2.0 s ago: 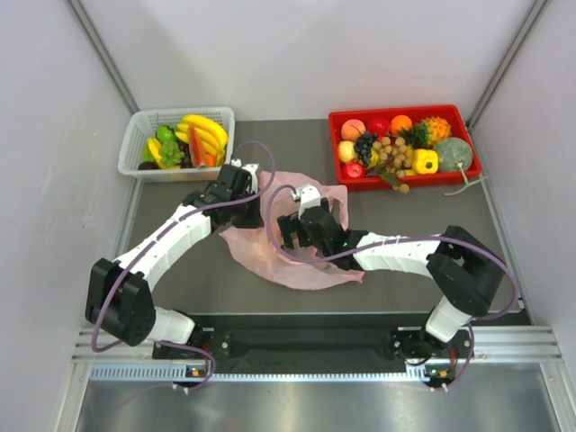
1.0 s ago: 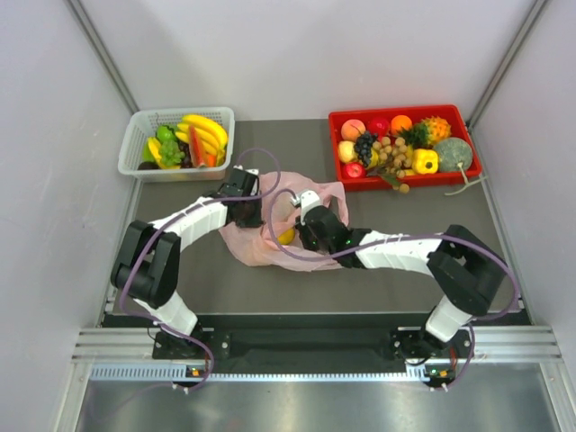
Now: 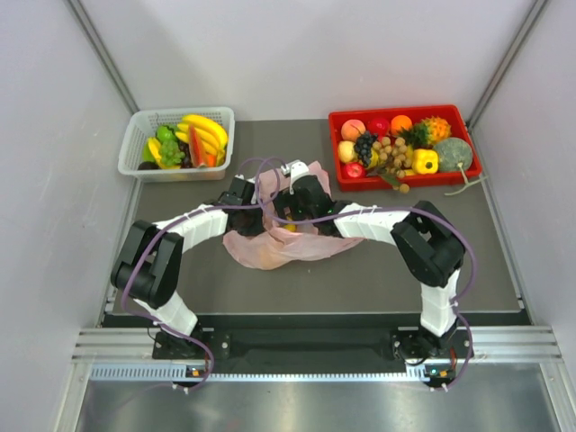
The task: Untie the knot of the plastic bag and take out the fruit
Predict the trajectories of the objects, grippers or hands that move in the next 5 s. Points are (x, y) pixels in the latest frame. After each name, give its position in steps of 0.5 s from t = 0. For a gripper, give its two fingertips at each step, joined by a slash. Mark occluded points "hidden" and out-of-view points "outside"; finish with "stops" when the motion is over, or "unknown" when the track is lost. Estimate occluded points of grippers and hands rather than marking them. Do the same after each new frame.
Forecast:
pink plastic bag: (284, 221) (278, 216) (283, 217) (292, 222) (305, 234) (304, 236) (302, 242) (299, 256) stops
yellow-green mango: (289, 227) (282, 246) (290, 239) (299, 241) (311, 253) (314, 255) (310, 260) (296, 275) (293, 277) (293, 274) hidden
yellow lemon: (268, 257) (274, 252) (275, 255) (279, 259) (294, 271) (294, 273) (288, 273) (273, 272) (267, 273) (264, 266) (262, 266)
robot's left gripper: (263, 233)/(263, 233) (264, 233)/(264, 233) (262, 233)/(262, 233) (265, 230)/(265, 230) (284, 248)/(284, 248) (278, 249)/(278, 249) (276, 248)/(276, 248) (272, 246)/(272, 246) (270, 238)/(270, 238) (276, 231)/(276, 231) (276, 231)/(276, 231)
robot's right gripper: (278, 213)/(303, 201) (269, 204)/(294, 196) (300, 211)/(319, 208) (328, 247)/(347, 242) (338, 247)/(358, 242) (343, 256)/(356, 252) (337, 283)/(337, 283) (295, 332)/(296, 332) (304, 279)/(324, 265) (328, 270)/(328, 270) (297, 289)/(315, 275)

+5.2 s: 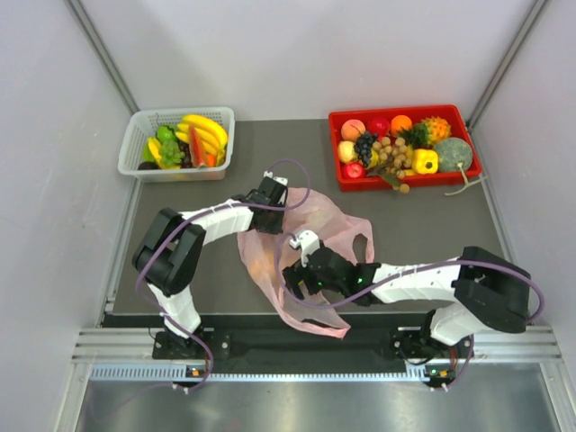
yellow-green mango: hidden (290, 277) (306, 271) (338, 220) hidden hidden hidden hidden (387, 125) stops
green apple: (315, 219) (315, 220) (314, 221) (314, 223) (316, 225) (318, 226) (323, 236) (332, 252) (343, 271) (357, 300) (362, 318)
yellow lemon: (261, 266) (261, 266) (262, 264) (264, 263) (266, 266) (267, 268) (278, 273) (295, 281) (308, 286) (302, 281) (296, 281)
robot's left gripper: (276, 231)/(276, 231) (279, 231)/(279, 231) (279, 231)/(279, 231) (278, 234)/(278, 234) (279, 237)/(279, 237) (279, 241)/(279, 241) (282, 233)/(282, 233) (291, 219)/(291, 219) (288, 205)/(288, 205) (281, 227)/(281, 227) (280, 236)/(280, 236)
robot's right gripper: (285, 287)/(307, 268) (272, 281)/(293, 259) (293, 279)/(310, 263) (335, 212)/(357, 200) (351, 132)/(374, 131) (373, 117)/(394, 116) (371, 116)/(400, 114) (377, 144)/(411, 143) (348, 252)/(372, 235) (329, 302)/(351, 280) (335, 307)/(362, 290)

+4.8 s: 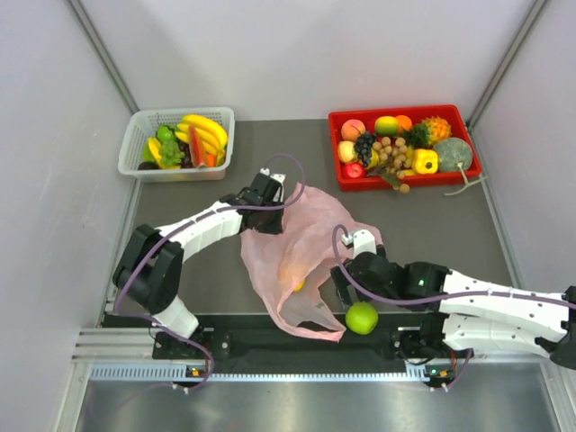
green apple: (362, 318) (363, 319) (364, 320) (382, 222) hidden hidden hidden (433, 131) stops
robot's right gripper: (337, 292)/(366, 277) (347, 321)/(376, 305) (352, 323)/(371, 313) (363, 221)/(390, 220) (403, 122)/(428, 127) (410, 127)/(432, 133) (414, 129)/(443, 135) (400, 129)/(435, 132) (332, 271)/(355, 250) (301, 301)/(322, 275) (287, 296)/(309, 272)

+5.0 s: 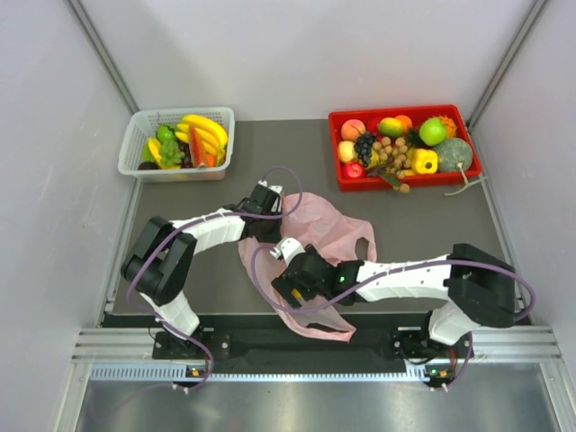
yellow lemon: (299, 289) (301, 283) (314, 278) (335, 242) (350, 157) (346, 117) (345, 129) stops
robot's left gripper: (280, 241)/(280, 241) (281, 241)/(281, 241) (281, 241)/(281, 241) (278, 238)/(278, 238) (279, 236)/(279, 236) (278, 243)/(278, 243) (278, 245)/(278, 245) (278, 244)/(278, 244) (278, 233)/(278, 233) (267, 222)/(286, 225) (265, 217)/(290, 223)
robot's right gripper: (287, 295)/(309, 271) (290, 282)/(308, 268) (301, 286)/(318, 270) (329, 261)/(347, 245) (346, 163)/(371, 156) (335, 106)/(357, 103) (335, 130)/(355, 126) (334, 128)/(361, 123) (361, 135)/(394, 125) (392, 224)/(423, 210) (406, 230)/(440, 218)

